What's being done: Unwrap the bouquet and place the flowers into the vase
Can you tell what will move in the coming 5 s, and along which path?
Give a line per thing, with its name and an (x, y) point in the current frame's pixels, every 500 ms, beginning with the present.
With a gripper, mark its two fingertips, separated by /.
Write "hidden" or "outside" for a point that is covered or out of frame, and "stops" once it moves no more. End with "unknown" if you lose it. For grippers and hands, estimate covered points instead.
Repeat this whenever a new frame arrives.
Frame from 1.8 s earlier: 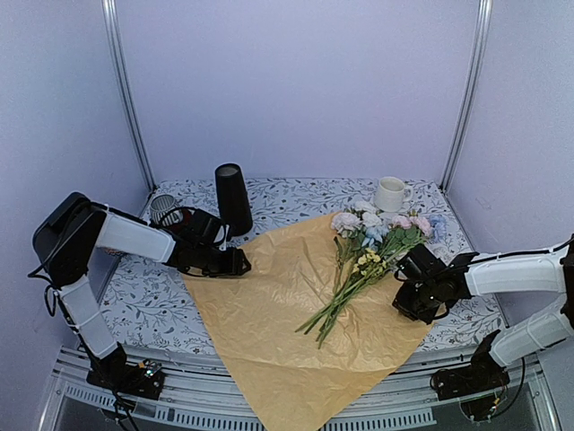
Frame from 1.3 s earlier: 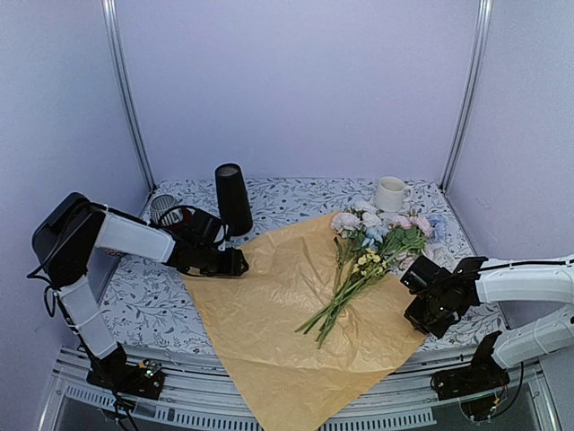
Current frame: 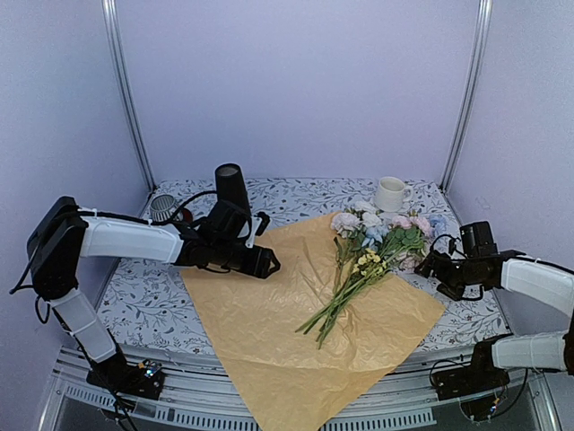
tan wrapping paper: (303, 310) (303, 310) (303, 310) (303, 310) (304, 311) (312, 318) stops
robot's left gripper: (260, 263)/(279, 267) (261, 267)/(281, 272) (263, 269)/(282, 273) (263, 269)/(282, 273) (262, 267)/(282, 272) (269, 266)/(289, 270) (258, 250)/(281, 254) (234, 243)/(258, 246) (238, 257)/(256, 257) (254, 263)/(254, 263) (250, 262)/(250, 262)
robot's right gripper: (416, 270)/(437, 287) (427, 287)/(446, 308) (431, 295)/(448, 317) (420, 297)/(434, 318) (423, 301)/(424, 302) (440, 290)/(441, 290) (439, 297)/(440, 297) (437, 299)/(438, 299) (436, 296)/(436, 297) (435, 297)/(436, 297) (444, 302)/(444, 303)

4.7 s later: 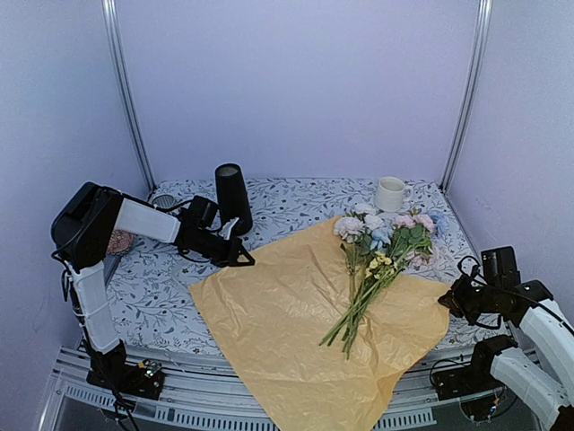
robot's left gripper: (252, 262)/(252, 262) (248, 264)/(248, 264) (246, 262)/(246, 262) (231, 255)/(244, 254) (221, 230)/(239, 231) (206, 231)/(232, 236) (261, 251)/(280, 261) (270, 251)/(297, 266) (234, 230)/(262, 240) (226, 232)/(254, 242) (226, 233)/(252, 243)
robot's right gripper: (440, 300)/(441, 301) (445, 304)/(445, 304) (447, 306)/(447, 306) (443, 292)/(453, 317) (462, 242)/(483, 273) (424, 255)/(440, 269) (411, 267)/(420, 274) (385, 254)/(395, 259) (361, 255)/(373, 259) (349, 264)/(359, 268) (345, 276)/(355, 280)

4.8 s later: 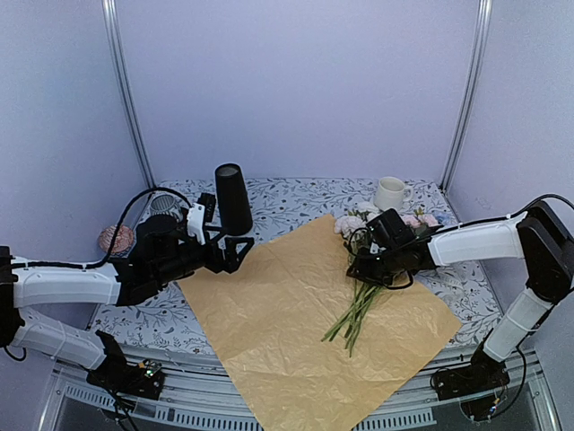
pale pink flower stem: (353, 249) (351, 247) (344, 223) (328, 177) (306, 165) (288, 169) (280, 175) (259, 170) (212, 142) (161, 90) (123, 58)
robot's left gripper: (225, 231)/(252, 240) (227, 234)/(253, 244) (232, 237)/(256, 246) (253, 238)/(267, 247) (288, 224)/(295, 232) (303, 222)/(307, 228) (307, 227)/(307, 228) (292, 223)/(292, 223) (240, 186)/(241, 187) (192, 124)/(193, 124) (156, 84)/(158, 83)
robot's right gripper: (348, 273)/(358, 277) (347, 283)/(353, 285) (346, 266)/(348, 267) (330, 230)/(332, 230) (315, 231)/(316, 231) (299, 246)/(300, 245) (298, 245)/(301, 242) (310, 249)/(325, 235) (335, 232)/(361, 213) (337, 248)/(366, 225) (336, 252)/(366, 230)

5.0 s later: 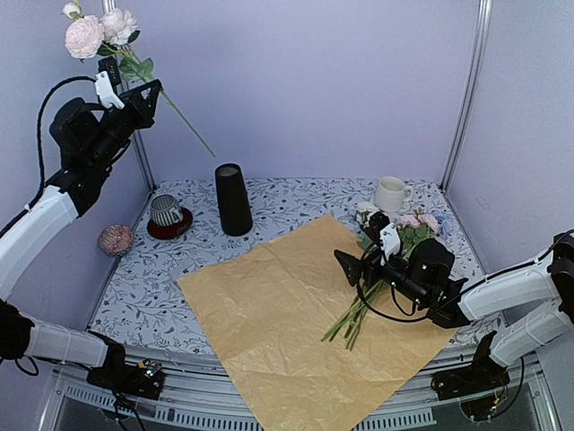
pale pink flower stem: (123, 57) (148, 72) (179, 95) (200, 108) (204, 119) (205, 129) stops
robot's left gripper: (156, 84)/(158, 83) (171, 96)/(172, 95) (195, 123)/(197, 122) (212, 142)/(214, 142) (217, 160)/(223, 159) (211, 166)/(230, 163) (199, 174)/(225, 170) (197, 195)/(226, 194) (236, 208)/(266, 223) (246, 222)/(275, 238) (243, 222)/(273, 241)
robot's right gripper: (336, 252)/(366, 230) (336, 252)/(365, 230) (335, 251)/(364, 229) (332, 252)/(361, 230) (329, 252)/(358, 230) (329, 252)/(357, 231) (329, 252)/(357, 231) (329, 252)/(358, 230) (330, 242)/(361, 225) (326, 234)/(359, 222) (327, 238)/(360, 225)

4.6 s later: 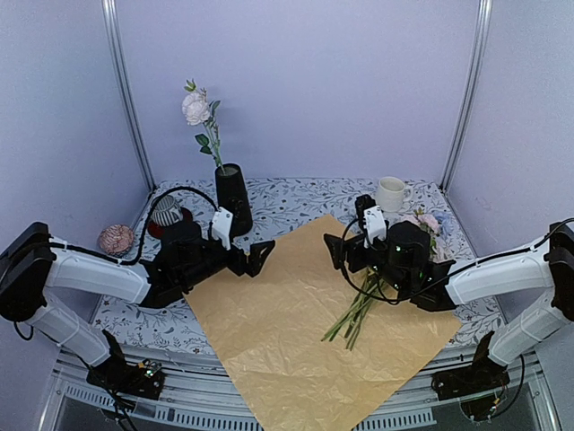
white flower stem: (369, 241) (369, 241) (369, 241) (369, 241) (369, 241) (369, 241) (369, 241) (368, 240) (368, 239) (367, 238) (358, 218)
robot's right gripper: (325, 236)/(359, 223) (331, 234)/(366, 224) (344, 234)/(377, 240) (364, 254)/(382, 261) (361, 268)/(376, 274) (360, 273)/(375, 278) (360, 273)/(375, 278) (358, 271)/(373, 277) (359, 278)/(368, 280) (362, 279)/(363, 279) (359, 264)/(359, 264)

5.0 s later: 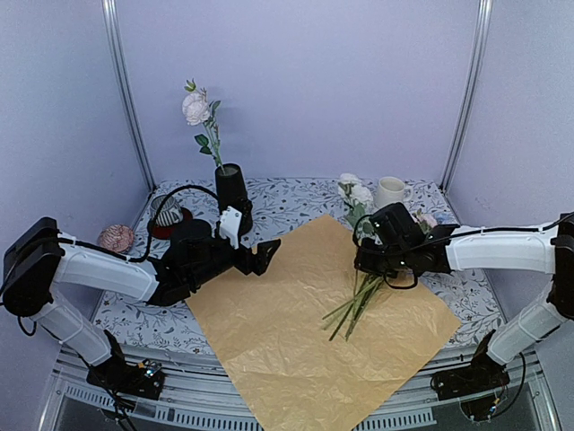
white flower stem: (357, 216) (353, 170) (317, 163) (310, 179) (318, 209) (324, 234) (327, 248) (328, 254) stops
robot's right gripper: (357, 260)/(358, 261) (355, 230)/(357, 231) (345, 227)/(346, 227) (321, 227)/(322, 226) (332, 228)/(333, 228) (354, 273)/(355, 272) (356, 290)/(365, 289) (360, 291)/(369, 290) (363, 297)/(372, 296) (360, 308)/(370, 306) (357, 305)/(366, 303)

